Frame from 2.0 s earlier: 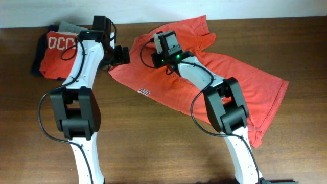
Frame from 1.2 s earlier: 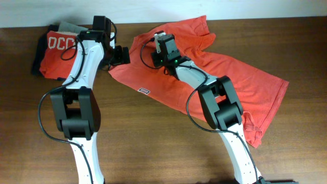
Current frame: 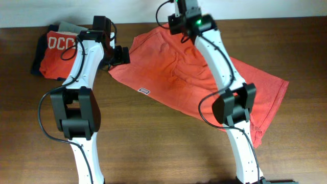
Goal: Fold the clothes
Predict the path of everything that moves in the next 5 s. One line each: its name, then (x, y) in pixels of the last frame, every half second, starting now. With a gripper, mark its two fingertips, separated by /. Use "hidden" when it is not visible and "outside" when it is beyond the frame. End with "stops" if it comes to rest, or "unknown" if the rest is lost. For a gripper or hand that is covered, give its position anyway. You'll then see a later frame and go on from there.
robot's right gripper: (176, 21)/(178, 21) (228, 33)/(228, 33) (245, 32)/(245, 32) (260, 110)/(261, 110) (234, 124)/(234, 124) (229, 114)/(230, 114) (236, 104)/(236, 104) (248, 110)/(254, 111) (262, 111)/(268, 113) (250, 119)/(256, 122) (242, 133)/(249, 139)

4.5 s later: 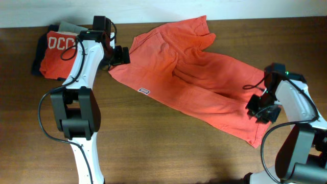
red-orange T-shirt: (202, 80) (202, 80) (202, 80) (202, 80) (202, 80) (203, 80) (203, 80) (207, 81) (211, 82) (213, 83) (214, 84)
robot's left gripper: (106, 66)/(127, 61) (106, 66)/(127, 61) (106, 66)/(127, 61) (106, 66)/(127, 61) (106, 66)/(127, 61) (106, 66)/(127, 61) (106, 66)/(127, 61) (106, 66)/(127, 61) (106, 66)/(127, 61) (106, 66)/(127, 61) (112, 61)/(132, 56)
robot's right gripper: (250, 119)/(256, 122) (242, 133)/(249, 139) (247, 137)/(257, 151) (248, 134)/(258, 147) (252, 134)/(261, 148) (253, 135)/(263, 156) (255, 141)/(255, 141) (277, 135)/(277, 136) (299, 126)/(303, 130) (296, 113)/(304, 124) (291, 84)/(310, 102)

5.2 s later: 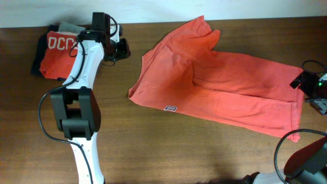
red-orange T-shirt: (215, 85) (215, 85) (214, 85) (214, 85) (214, 85) (214, 85) (214, 85) (211, 86) (207, 88) stops
robot's left gripper: (126, 54)/(130, 53) (154, 48)/(154, 48) (154, 59)/(154, 59) (148, 68)/(148, 68) (140, 69)/(144, 69) (120, 87)/(138, 88) (129, 101)/(139, 100) (130, 111)/(130, 111) (125, 122)/(127, 121) (123, 107)/(130, 107) (130, 47)/(150, 46)

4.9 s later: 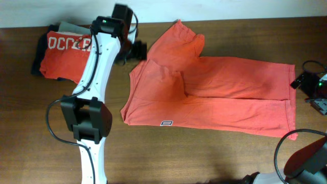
robot's left gripper: (127, 59)/(146, 57) (145, 22)/(161, 24) (153, 37)/(166, 39) (146, 45)/(158, 48) (141, 49)/(154, 51) (147, 23)/(163, 26) (154, 27)/(167, 29) (158, 28)/(170, 32) (160, 32)/(171, 35) (163, 34)/(165, 34) (163, 39)/(163, 39)

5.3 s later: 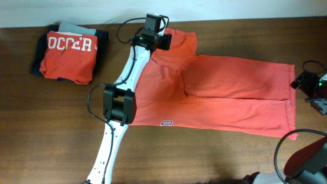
robot's left gripper: (156, 36)/(169, 39) (157, 29)/(168, 31) (157, 32)/(168, 34) (160, 35)/(165, 36) (162, 33)/(163, 33) (163, 26)/(164, 27) (161, 29)/(162, 29) (164, 32)/(165, 32) (163, 32)/(164, 33) (162, 33)/(163, 33) (160, 32)/(161, 32)
robot's right gripper: (292, 85)/(312, 103) (292, 85)/(312, 103) (292, 85)/(312, 103) (292, 85)/(312, 103) (292, 85)/(312, 103) (293, 83)/(313, 101) (298, 69)/(319, 86) (287, 70)/(306, 78) (287, 61)/(305, 66) (284, 65)/(301, 68) (288, 68)/(289, 69)

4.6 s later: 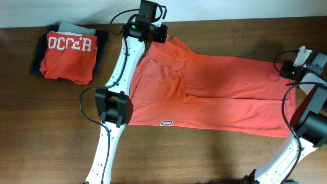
red-orange T-shirt: (205, 90) (205, 90) (206, 89) (206, 90) (204, 96) (204, 100) (204, 102) (202, 105) (201, 108) (201, 110) (202, 111)
robot's left gripper: (162, 33)/(162, 33) (161, 32)/(161, 32) (161, 36)/(161, 36) (156, 35)/(156, 35) (144, 50)/(144, 50) (143, 60)/(143, 60) (145, 62)/(145, 62) (139, 84)/(139, 84) (130, 104)/(130, 104) (129, 107)/(129, 107) (134, 109)/(134, 109)
robot's right gripper: (283, 67)/(298, 70) (289, 68)/(289, 68) (296, 62)/(296, 62) (296, 69)/(296, 69) (292, 82)/(292, 82) (301, 91)/(301, 91) (305, 101)/(305, 101) (298, 110)/(298, 110) (295, 120)/(295, 120) (297, 126)/(298, 126) (299, 125)/(299, 125)

